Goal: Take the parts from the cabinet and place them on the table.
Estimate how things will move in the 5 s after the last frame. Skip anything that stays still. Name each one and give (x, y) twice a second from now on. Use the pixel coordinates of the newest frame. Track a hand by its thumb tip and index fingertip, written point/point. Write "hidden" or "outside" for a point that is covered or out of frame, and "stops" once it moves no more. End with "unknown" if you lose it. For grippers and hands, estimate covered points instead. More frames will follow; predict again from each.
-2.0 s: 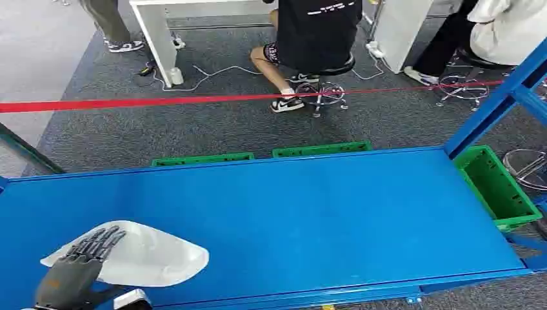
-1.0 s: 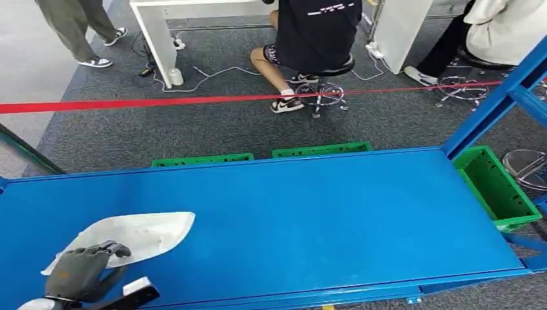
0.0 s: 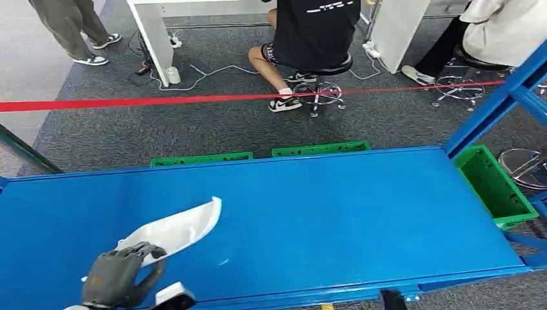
white curved plastic part: (158, 237) (203, 246) (212, 249) (214, 249) (214, 249) (213, 249) (208, 251) stops
left robot hand: (162, 259)/(164, 253) (201, 268)/(204, 262) (208, 272)/(211, 267) (210, 272)/(212, 268) (211, 272)/(213, 267) (209, 272)/(212, 267) (205, 274)/(208, 268) (203, 275)/(206, 270) stops

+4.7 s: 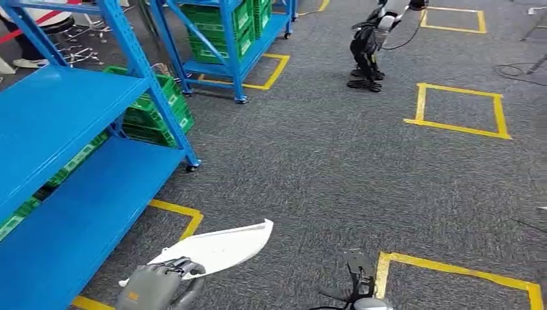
right robot hand: (320, 289)/(356, 275) (318, 288)/(354, 275) (316, 289)/(353, 275) (314, 291)/(351, 277) (312, 291)/(351, 277) (311, 291)/(350, 277) stops

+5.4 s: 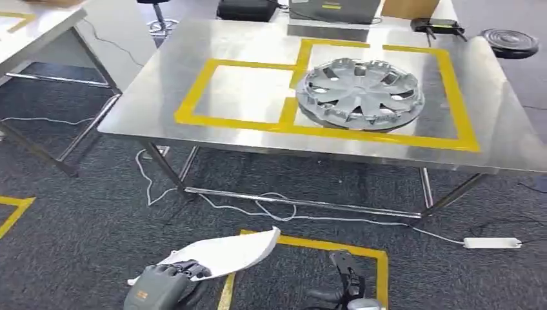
white curved plastic part: (211, 257) (214, 257) (212, 255) (169, 225) (214, 221) (243, 224) (227, 193) (212, 189) (196, 185) (183, 182) (170, 179)
left robot hand: (207, 279)/(209, 274) (210, 280)/(211, 273) (209, 281)/(205, 270) (170, 254)/(152, 240) (206, 246)/(203, 235) (239, 243)/(240, 235) (225, 211)/(227, 200) (212, 208)/(212, 195) (199, 204)/(197, 190) (194, 207)/(183, 183) (191, 212)/(168, 175)
right robot hand: (308, 293)/(346, 278) (308, 307)/(347, 289) (309, 309)/(348, 287) (312, 309)/(350, 289) outside outside outside outside outside outside outside

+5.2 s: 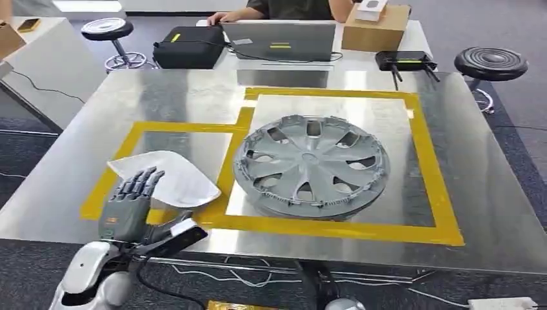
white curved plastic part: (165, 178) (186, 157) (223, 137) (285, 119) (346, 101) (417, 100) (493, 102) (532, 104) hidden hidden hidden
left robot hand: (190, 213)/(162, 172) (87, 257)/(75, 235) (26, 283)/(23, 272) outside outside outside outside (190, 273)/(191, 247) (175, 267)/(171, 243) (138, 269)/(123, 249) (93, 290)/(70, 277)
right robot hand: outside outside (299, 308)/(331, 283) (304, 308)/(336, 284) (309, 308)/(340, 284) (308, 307)/(340, 282) (300, 301)/(325, 282) (288, 289)/(302, 275) (285, 283)/(297, 268) (303, 264)/(317, 246) (351, 257)/(364, 233)

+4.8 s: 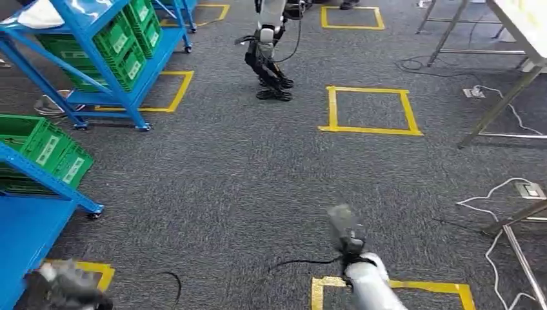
left robot hand: (96, 277)/(68, 262) (88, 308)/(73, 301) (108, 306)/(90, 290) (112, 306)/(91, 291) (105, 302)/(90, 288) (99, 299)/(89, 285) (101, 303)/(90, 284) (96, 305)/(86, 286) (93, 305)/(84, 286) (97, 307)/(84, 290) (96, 303)/(85, 283)
right robot hand: (332, 242)/(350, 218) (381, 278)/(385, 256) (386, 283)/(390, 261) (380, 277)/(388, 258) (378, 276)/(387, 256) stops

